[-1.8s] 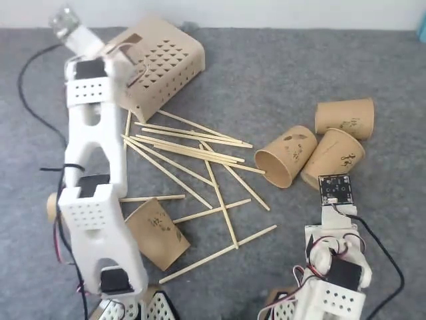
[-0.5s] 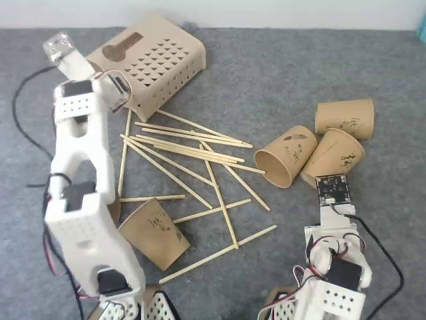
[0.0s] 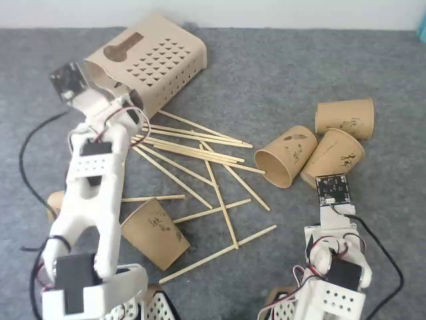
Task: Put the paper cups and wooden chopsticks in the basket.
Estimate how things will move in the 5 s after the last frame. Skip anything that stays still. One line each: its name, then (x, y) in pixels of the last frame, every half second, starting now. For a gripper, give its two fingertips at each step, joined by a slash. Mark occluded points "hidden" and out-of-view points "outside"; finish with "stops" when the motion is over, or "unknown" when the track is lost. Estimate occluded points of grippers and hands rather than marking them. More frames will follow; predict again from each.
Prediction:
beige plastic basket: (147, 65) (147, 64) (142, 62) (134, 65) (139, 69) (158, 66) (158, 66) (164, 63) (174, 59) stops
left gripper: (114, 103)/(134, 91) (132, 99)/(147, 92) (151, 92)/(165, 85) (153, 81)/(166, 76) (157, 70)/(168, 69) (176, 66)/(186, 67) (177, 67)/(197, 68) (172, 54)/(219, 54) (142, 39)/(185, 34) (82, 72)/(105, 67) (61, 120)/(79, 112)
right gripper: (325, 220)/(333, 219) (325, 220)/(333, 219) (325, 220)/(333, 219) (325, 220)/(333, 219) (325, 220)/(333, 219) (325, 220)/(333, 219) (325, 220)/(333, 219) (325, 220)/(333, 219) (325, 218)/(335, 218) (326, 212)/(341, 215) (329, 194)/(349, 197)

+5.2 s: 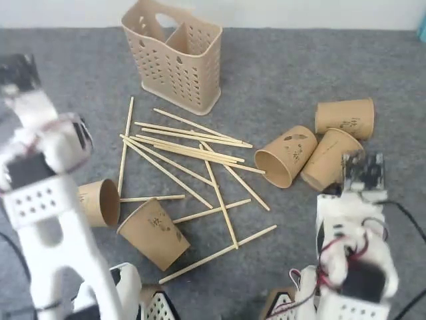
beige plastic basket: (174, 59) (174, 59) (174, 59) (175, 60) (178, 65) (188, 70) (222, 77) (248, 81) (253, 82) (245, 83) (241, 84)
left gripper: (61, 139)/(80, 128) (68, 153)/(87, 141) (75, 166)/(93, 154) (79, 174)/(97, 162) stops
right gripper: (331, 185)/(351, 189) (283, 134)/(303, 139) (236, 82)/(254, 88) (211, 52)/(227, 58) (220, 56)/(231, 61) (234, 58)/(242, 62) (268, 56)/(275, 61) (295, 63)/(302, 68) (299, 68)/(308, 72) (288, 72)/(304, 77) (284, 80)/(304, 85)

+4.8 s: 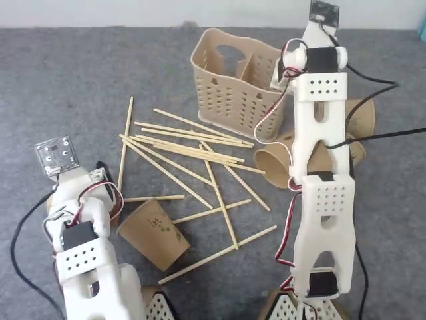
brown paper cup: (286, 156) (286, 156) (286, 156) (286, 156) (287, 155) (288, 155) (288, 146) (292, 119) (267, 75) (274, 60) (276, 62)
right gripper: (281, 75)/(301, 80) (290, 88)/(310, 92) (298, 102)/(318, 103) (295, 133)/(314, 131) (284, 167)/(302, 161) (292, 166)/(306, 160) (306, 153)/(315, 150) (314, 121)/(323, 120) (293, 75)/(302, 74) (298, 62)/(307, 61) (297, 64)/(311, 63)

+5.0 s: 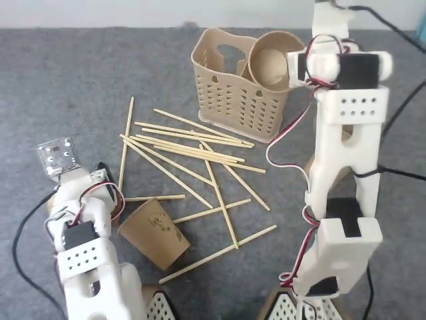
brown paper cup: (276, 62) (258, 57) (268, 69) stops
brown paper cup: (84, 205) (84, 205) (84, 205) (84, 205) (85, 208) (85, 207) (79, 204) (57, 199) (35, 196) stops
left gripper: (82, 175)/(100, 162) (82, 175)/(100, 162) (82, 175)/(100, 162) (80, 183)/(99, 171) (72, 199)/(90, 191) (94, 200)/(113, 200) (104, 200)/(123, 206) (60, 195)/(71, 195) (17, 189)/(25, 186) (27, 186)/(35, 184) (37, 183)/(45, 181)
right gripper: (297, 64)/(311, 63) (319, 92)/(345, 91) (308, 147)/(328, 144) (310, 195)/(326, 192) (310, 207)/(324, 203) stops

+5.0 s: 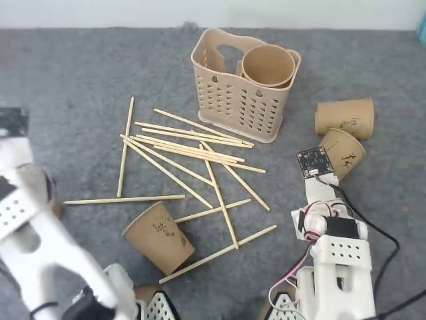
brown paper cup: (33, 194) (65, 144) (97, 94) (134, 55) (190, 59) (246, 63) (269, 65) stops
left gripper: (37, 183)/(45, 181) (68, 136)/(79, 132) (100, 89)/(112, 82) (136, 52)/(149, 45) (192, 61)/(204, 59) (247, 70)/(258, 73) (242, 53)/(290, 61) (127, 42)/(181, 47) (73, 150)/(117, 138) (87, 187)/(123, 176) (88, 187)/(124, 175)
right gripper: (310, 209)/(323, 206) (310, 209)/(323, 206) (310, 209)/(323, 206) (309, 209)/(323, 206) (308, 210)/(321, 206) (306, 210)/(319, 207) (306, 211)/(319, 207) (315, 206)/(328, 203) (350, 180)/(365, 181) (366, 150)/(381, 154) (354, 139)/(369, 144)

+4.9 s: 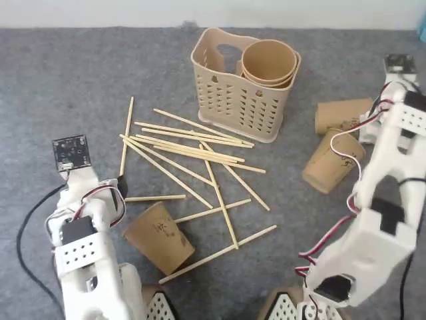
brown paper cup: (333, 160) (304, 171) (275, 182) (272, 181) (296, 168) (298, 170) (278, 172) (258, 174) (244, 176) (241, 178) (239, 180)
right gripper: (363, 136)/(377, 141) (321, 153)/(335, 155) (278, 170)/(293, 168) (261, 175)/(276, 167) (305, 164)/(321, 160) (326, 159)/(341, 161) (299, 161)/(311, 161) (272, 164)/(281, 161) (257, 165)/(266, 160) (259, 164)/(272, 158) (261, 164)/(277, 156)

